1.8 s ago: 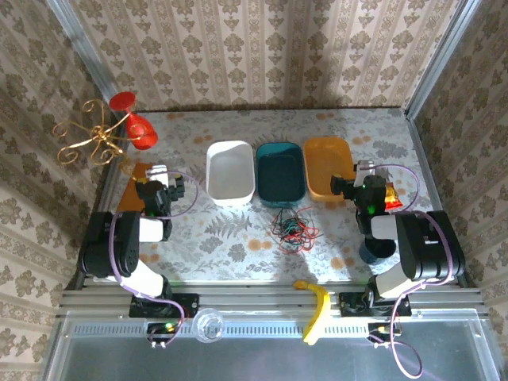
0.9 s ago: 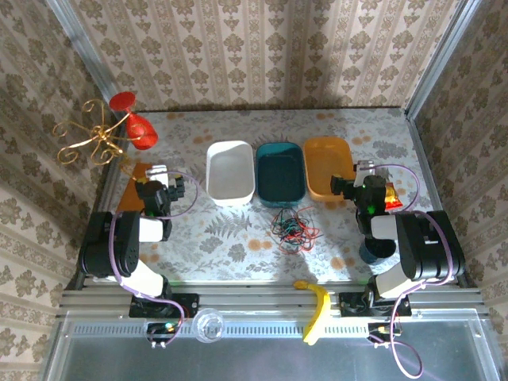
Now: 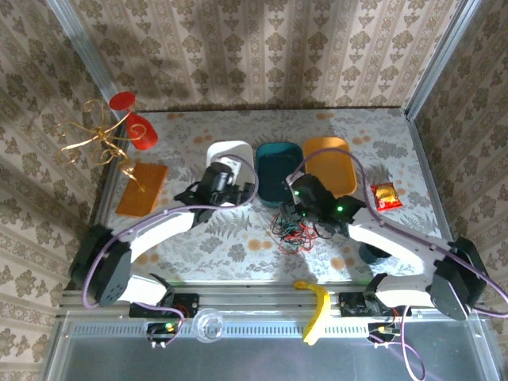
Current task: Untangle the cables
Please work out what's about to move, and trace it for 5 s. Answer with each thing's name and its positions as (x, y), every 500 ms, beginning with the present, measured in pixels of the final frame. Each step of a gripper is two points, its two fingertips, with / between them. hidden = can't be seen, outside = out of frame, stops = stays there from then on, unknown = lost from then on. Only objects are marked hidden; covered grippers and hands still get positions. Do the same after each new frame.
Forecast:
red cable: (297, 229) (297, 229) (297, 228) (297, 224) (310, 218) (327, 211) (363, 186) (375, 177) (389, 161) (404, 135) (421, 102)
red cable: (300, 237) (300, 237) (300, 237) (296, 233) (290, 229) (284, 225) (281, 221) (276, 220) (269, 220) (264, 221) (264, 221)
red cable: (294, 237) (294, 237) (294, 237) (291, 236) (286, 233) (281, 229) (275, 225) (271, 225) (263, 226) (258, 227) (258, 227)
green cable: (289, 225) (289, 225) (289, 224) (289, 223) (288, 223) (287, 225) (290, 218) (286, 217) (279, 217) stops
black cable: (291, 229) (291, 229) (291, 228) (291, 227) (289, 227) (287, 227) (280, 225) (275, 223) (268, 223) (263, 223) (264, 223)
robot's left gripper: (221, 176)/(248, 185) (260, 203)/(280, 220) (274, 205)/(291, 223) (280, 220)/(286, 226) (284, 221)/(284, 222) (277, 222)/(278, 223) (272, 221)/(272, 222) (265, 222)/(266, 223) (256, 222)/(257, 222) stops
robot's right gripper: (285, 207)/(296, 203) (292, 226)/(300, 222) (297, 217)/(297, 217) (298, 197)/(299, 197) (335, 177)/(335, 177) (398, 168)/(398, 169) (439, 141)/(439, 142) (436, 128)/(437, 129) (493, 119)/(493, 120) (496, 63)/(497, 63) (479, 28)/(480, 28)

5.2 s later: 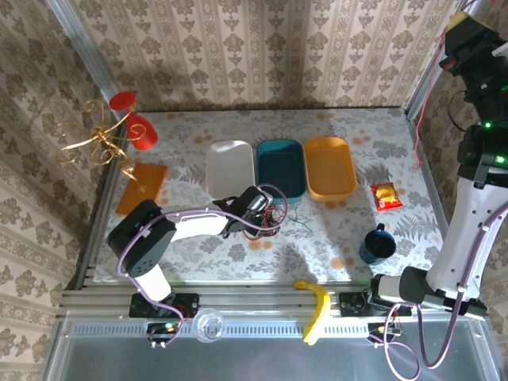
red cable: (429, 89) (368, 110) (334, 155) (329, 168) (331, 167) (327, 168) stops
red cable: (265, 221) (276, 217) (279, 213) (277, 212) (277, 213) (278, 215) stops
red cable: (259, 226) (271, 222) (273, 218) (271, 217) (272, 218) (272, 220) stops
green cable: (279, 219) (289, 218) stops
black cable: (265, 223) (275, 223) (279, 218) (277, 217) (277, 218) (277, 220) stops
robot's left gripper: (256, 220)/(257, 221) (269, 217)/(270, 218) (267, 208)/(267, 209) (264, 210)/(265, 211) (263, 212)/(264, 213) (263, 214)/(264, 215) (264, 213)/(265, 214) (267, 213)/(267, 214) stops
robot's right gripper: (461, 15)/(461, 15) (397, 25)/(397, 25) (355, 115)/(356, 115) (368, 129)/(368, 129) (369, 124)/(369, 124) (331, 153)/(332, 153) (315, 155)/(326, 158) (296, 179)/(306, 180) (293, 209)/(300, 210) (289, 210)/(297, 211) (290, 215)/(291, 215)

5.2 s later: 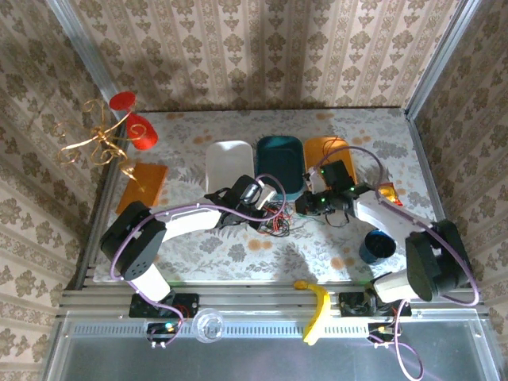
red cable: (279, 217) (299, 209) (295, 237) (295, 237) (293, 237) (290, 236) (288, 234) (301, 228) (319, 220) (337, 215) (359, 216)
red cable: (271, 222) (283, 219) (279, 240) (279, 240) (278, 240) (275, 239) (275, 239) (281, 235) (290, 229) (287, 228) (268, 238)
green cable: (287, 214) (290, 213) (286, 217) (285, 217) (284, 216) (283, 216) (282, 216) (281, 216) (280, 217) (273, 218) (259, 218)
black cable: (277, 223) (280, 218) (273, 228) (273, 228) (273, 228) (273, 228) (273, 228) (276, 226) (280, 225) (276, 225) (261, 227)
robot's left gripper: (267, 217)/(267, 217) (269, 216)/(270, 216) (265, 222)/(266, 223) (265, 223)/(266, 223) (265, 223)/(266, 223) (266, 223)/(267, 224) (266, 223)/(267, 224) (266, 224)/(266, 224) (269, 220)/(270, 221) (265, 225)/(266, 225) (243, 227)/(244, 227)
robot's right gripper: (295, 209)/(296, 209) (336, 185)/(337, 185) (366, 162)/(367, 162) (306, 237)/(322, 234) (304, 240)/(319, 239) (307, 233)/(307, 233) (302, 228)/(308, 227) (320, 217)/(321, 217) (365, 209)/(366, 209) (397, 215)/(397, 215) (436, 216)/(436, 216)

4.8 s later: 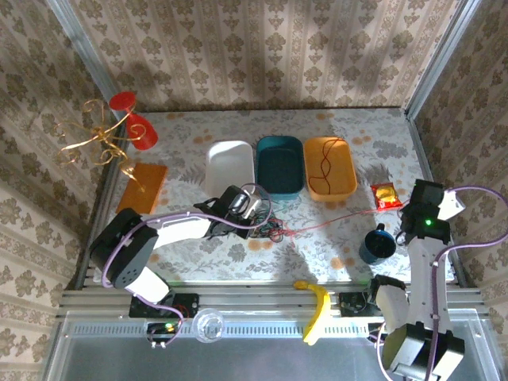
red cable: (348, 216) (376, 216) (368, 147) (346, 141) (336, 153) (328, 163) stops
red cable: (277, 232) (254, 247) (258, 241) (265, 234) (265, 234) (265, 234) (265, 234) (265, 234) (265, 234) (264, 235) (276, 226)
green cable: (264, 220) (252, 216) (260, 212) (267, 210) stops
black cable: (267, 227) (252, 226) (257, 222) (260, 219) stops
robot's left gripper: (251, 226)/(252, 226) (235, 226)/(236, 226) (246, 213)/(247, 214) stops
robot's right gripper: (426, 217)/(426, 217) (434, 194)/(435, 194) (407, 111)/(408, 112) (382, 107)/(383, 108) (360, 145)/(361, 146) (344, 167)/(345, 168) (342, 160)/(355, 165) (304, 183)/(317, 184) (276, 226)/(288, 222) (272, 235)/(284, 231) (280, 231)/(281, 231)

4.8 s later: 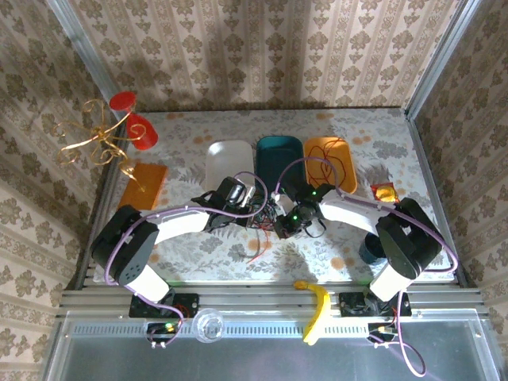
red cable: (264, 237) (295, 210) (330, 193) (346, 188) (338, 221) (335, 234) (335, 238) (335, 238) (335, 238) (331, 240) (333, 204)
black cable: (261, 218) (266, 216) (275, 212) (277, 211) (276, 217) (276, 219) (276, 220) (278, 220) (278, 220) (277, 220) (276, 215)
robot's right gripper: (278, 236)/(278, 235) (309, 207)/(309, 207) (353, 186)/(354, 186) (372, 184)/(372, 185) (360, 214)/(367, 221) (353, 210)/(362, 217) (356, 217)/(366, 224) (342, 207)/(354, 211) (332, 227)/(344, 229) (333, 232)/(334, 232) (349, 188)/(350, 188)

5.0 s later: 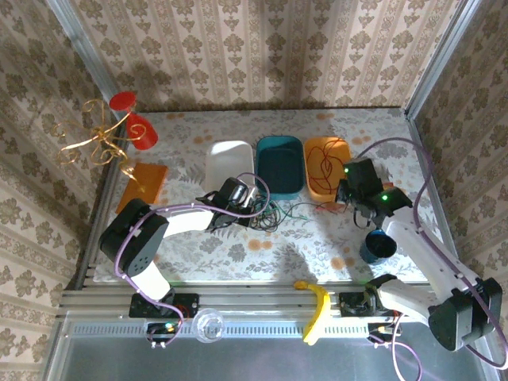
red cable: (333, 204) (355, 163) (342, 154) (334, 164) stops
robot's right gripper: (349, 189)/(349, 189) (390, 138)/(391, 138) (365, 134)/(366, 135) (331, 157)/(341, 159) (307, 186)/(318, 187) (279, 235)/(289, 232) (271, 229)/(281, 225) (272, 217)/(273, 217) (294, 208)/(294, 208) (298, 206)/(303, 206) (294, 215)/(301, 215)

